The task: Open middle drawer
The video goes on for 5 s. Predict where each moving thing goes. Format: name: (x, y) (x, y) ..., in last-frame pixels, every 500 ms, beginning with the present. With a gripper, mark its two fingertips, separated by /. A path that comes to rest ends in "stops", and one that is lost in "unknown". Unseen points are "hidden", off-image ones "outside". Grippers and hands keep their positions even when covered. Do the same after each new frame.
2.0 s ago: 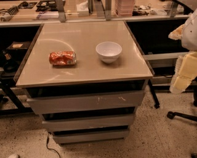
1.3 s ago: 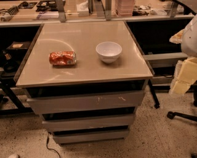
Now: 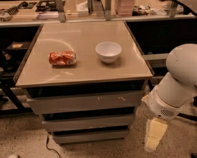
robot gripper: (142, 99)/(149, 150) (137, 111)/(139, 157) (129, 120)/(127, 157) (124, 123)/(120, 157) (123, 123)/(119, 157) (121, 122)/(116, 154) (119, 120)/(113, 151) (118, 118)/(112, 147) (117, 117)/(111, 144) (116, 115)/(110, 140) (115, 115)/(109, 138)

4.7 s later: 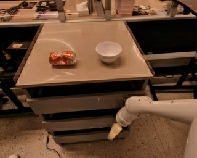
grey wooden drawer: (89, 120) (89, 120) (89, 120) (89, 121) (89, 123) (89, 125) (90, 129) (90, 131) stops
robot gripper: (115, 115)/(110, 139) (114, 115)/(109, 138) (113, 115)/(107, 138) (113, 116)/(107, 139) (114, 120)/(107, 144) (115, 124)/(108, 148) (118, 128)/(110, 154) (120, 131)/(112, 157) (119, 132)/(111, 157) (118, 133)/(111, 157) (119, 135)/(113, 157)

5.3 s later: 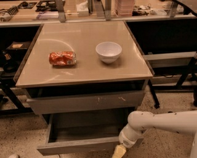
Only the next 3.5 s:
grey wooden drawer: (90, 133) (90, 134) (90, 136) (91, 137) stops
robot gripper: (120, 136)/(113, 157) (124, 139)/(118, 157) (129, 142)/(123, 157) (136, 146)/(132, 157) (141, 150)/(138, 157) (133, 143)/(128, 157) (126, 140)/(119, 157) (125, 142)/(118, 157)

